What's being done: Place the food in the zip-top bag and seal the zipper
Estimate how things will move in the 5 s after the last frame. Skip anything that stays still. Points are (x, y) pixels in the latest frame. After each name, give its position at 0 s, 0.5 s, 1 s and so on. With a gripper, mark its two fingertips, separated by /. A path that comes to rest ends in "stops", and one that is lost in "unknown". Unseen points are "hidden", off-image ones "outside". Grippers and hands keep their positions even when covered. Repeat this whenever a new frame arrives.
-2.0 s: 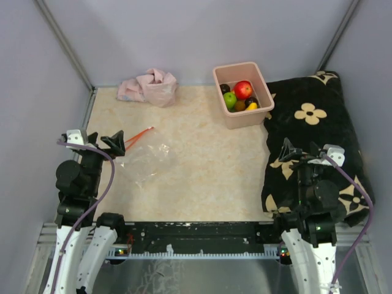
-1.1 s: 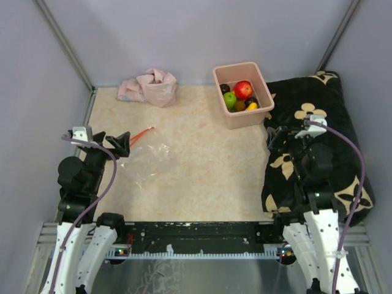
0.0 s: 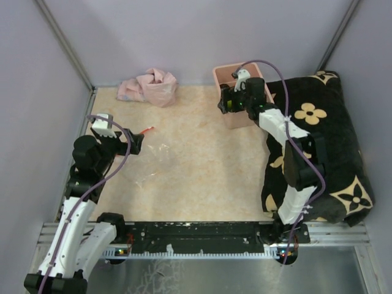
pink plastic bin: (243, 94) (242, 97) (241, 112) (239, 126) (237, 133) stops
clear zip-top bag with orange zipper: (145, 157) (145, 157) (145, 157) (145, 157) (145, 157) (145, 157) (145, 157) (147, 157) (154, 155) (167, 154) (183, 154)
red and yellow mango: hidden hidden (231, 108) (230, 117) (229, 124) stops
green apple: (229, 100) hidden (227, 123) (225, 131) (223, 139) (223, 142) stops
dark purple round fruit: (224, 89) hidden (217, 115) (216, 123) (214, 129) stops
robot's left gripper: (122, 132)/(142, 134) (123, 132)/(143, 135) (124, 133)/(144, 136) (126, 141)/(144, 138) (120, 153)/(140, 146) (111, 163)/(130, 152) (112, 165)/(128, 153) (122, 159)/(123, 159) (134, 142)/(134, 142) (155, 138)/(155, 138) (164, 146)/(164, 146)
robot's right gripper: (218, 106)/(233, 101) (212, 121)/(227, 115) (214, 141)/(230, 134) (216, 159)/(233, 152) (211, 170)/(227, 161) (219, 162)/(237, 151) (220, 161)/(238, 150) (220, 161)/(238, 150) (220, 161)/(238, 150) (213, 156)/(230, 143) (206, 144)/(219, 131)

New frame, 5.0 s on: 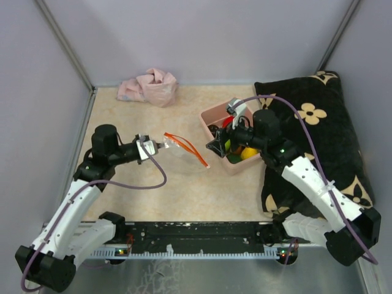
clear zip-top bag with orange zipper: (183, 154) (186, 159) (187, 161) (189, 162) (195, 154) (199, 142) (193, 143) (182, 143) (178, 142) (176, 144) (172, 146)
robot's left gripper: (164, 145)/(164, 145) (169, 151)/(169, 151) (170, 152)/(170, 152) (171, 154)/(171, 154) (170, 149)/(171, 155) (153, 133)/(162, 143) (161, 147)/(168, 148) (167, 147)/(175, 146) (171, 148)/(183, 146) (165, 145)/(169, 145) (160, 146)/(160, 146)
robot's right gripper: (206, 145)/(219, 131) (199, 143)/(206, 132) (193, 154)/(198, 145) (195, 161)/(198, 156) (197, 153)/(197, 153) (205, 141)/(205, 141) (198, 145)/(198, 145) (187, 146)/(187, 146) (182, 143)/(182, 143) (182, 144)/(183, 144) (185, 145)/(185, 145)

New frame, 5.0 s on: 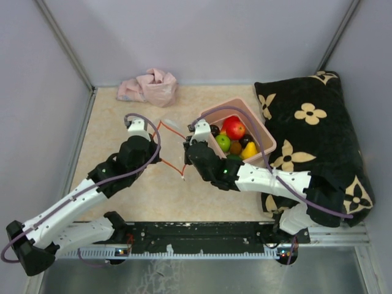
clear zip-top bag with orange zipper: (171, 146) (170, 149) (172, 149) (179, 143) (183, 142) (184, 142) (181, 141) (184, 139) (185, 137) (179, 142) (173, 147)
robot's left gripper: (159, 146)/(159, 146) (163, 144)/(163, 144) (164, 145)/(164, 145) (162, 141)/(163, 141) (167, 141)/(174, 142) (171, 145)/(179, 146) (165, 142)/(165, 142) (168, 135)/(168, 135) (173, 132)/(173, 132) (165, 137)/(165, 137) (159, 145)/(159, 145)
robot's right gripper: (185, 145)/(186, 145) (175, 139)/(180, 138) (178, 142)/(182, 141) (196, 135)/(196, 135) (194, 136)/(194, 136) (192, 136)/(192, 136) (196, 137)/(196, 137) (196, 140)/(197, 140) (193, 137)/(198, 137) (188, 137)/(195, 136) (185, 136)/(192, 135)

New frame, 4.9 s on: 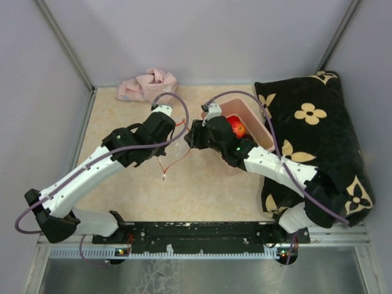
red apple: (236, 130) (236, 130) (236, 130) (236, 130) (236, 130) (236, 130) (234, 128) (216, 127) (192, 133) (189, 137) (187, 135)
robot's left gripper: (159, 145)/(159, 145) (163, 147)/(163, 147) (164, 143)/(164, 143) (166, 140)/(166, 140) (167, 139)/(167, 139) (167, 139)/(167, 139) (169, 138)/(169, 138) (171, 140)/(171, 140) (174, 139)/(174, 139) (178, 140)/(178, 140) (178, 145)/(178, 145)
robot's right gripper: (185, 137)/(193, 136) (180, 136)/(188, 134) (186, 141)/(199, 136) (218, 128)/(238, 123) (231, 127)/(252, 125) (226, 128)/(243, 127) (228, 124)/(244, 122) (210, 129)/(223, 123) (186, 136)/(197, 128) (183, 139)/(194, 133) (181, 138)/(193, 132)

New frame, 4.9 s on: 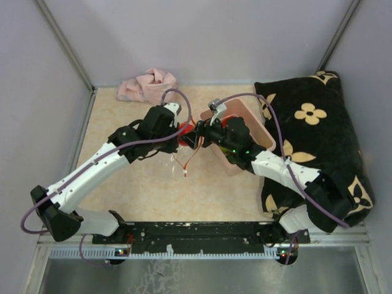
clear zip-top bag with orange zipper: (173, 148) (167, 152) (170, 148) (172, 145) (172, 144) (172, 144) (172, 144) (172, 144) (171, 144) (173, 143) (175, 142)
red apple: (187, 135) (186, 139) (171, 153) (162, 162) (162, 162) (162, 162) (162, 162) (162, 162) (161, 162) (163, 160) (166, 158)
red and yellow mango: (229, 126) hidden hidden (229, 126) (229, 126) (229, 126) (231, 126) (234, 124) (235, 124) (238, 124) (241, 123)
dark purple round fruit: hidden hidden hidden (213, 130) (213, 130) (214, 130) (216, 129) (220, 128) stops
brown kiwi: hidden hidden hidden (235, 148) (235, 148) (236, 148) (238, 147) (241, 146) (243, 147) stops
robot's left gripper: (177, 145)/(177, 145) (178, 143)/(178, 143) (175, 147)/(175, 147) (171, 143)/(171, 143) (170, 142)/(170, 142) (170, 143)/(170, 143) (171, 143)/(171, 143) (171, 143)/(171, 143) (170, 143)/(170, 143) (169, 141)/(169, 141) (173, 139)/(173, 139)
robot's right gripper: (181, 136)/(192, 130) (180, 141)/(193, 134) (181, 140)/(196, 131) (209, 125)/(229, 118) (228, 129)/(249, 126) (228, 117)/(248, 120) (227, 122)/(241, 128) (230, 122)/(243, 130) (235, 122)/(244, 128) (236, 122)/(246, 126) (238, 122)/(250, 125)

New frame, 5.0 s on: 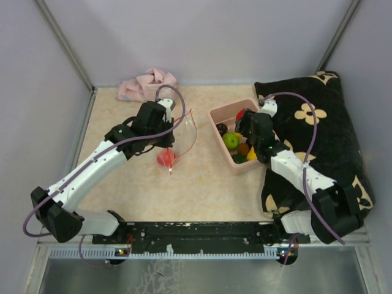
red and yellow mango: (241, 122) (221, 123) (200, 124) (191, 128) (193, 135) (184, 149) (181, 151) (182, 149) stops
robot's right gripper: (239, 121)/(250, 124) (224, 119)/(236, 120) (195, 123)/(207, 121) (187, 128)/(198, 128) (188, 136)/(200, 135) (183, 139)/(202, 135) (196, 131)/(214, 125) (229, 133)/(248, 129) (232, 135)/(248, 132) (224, 134)/(238, 130) (232, 129)/(247, 127)

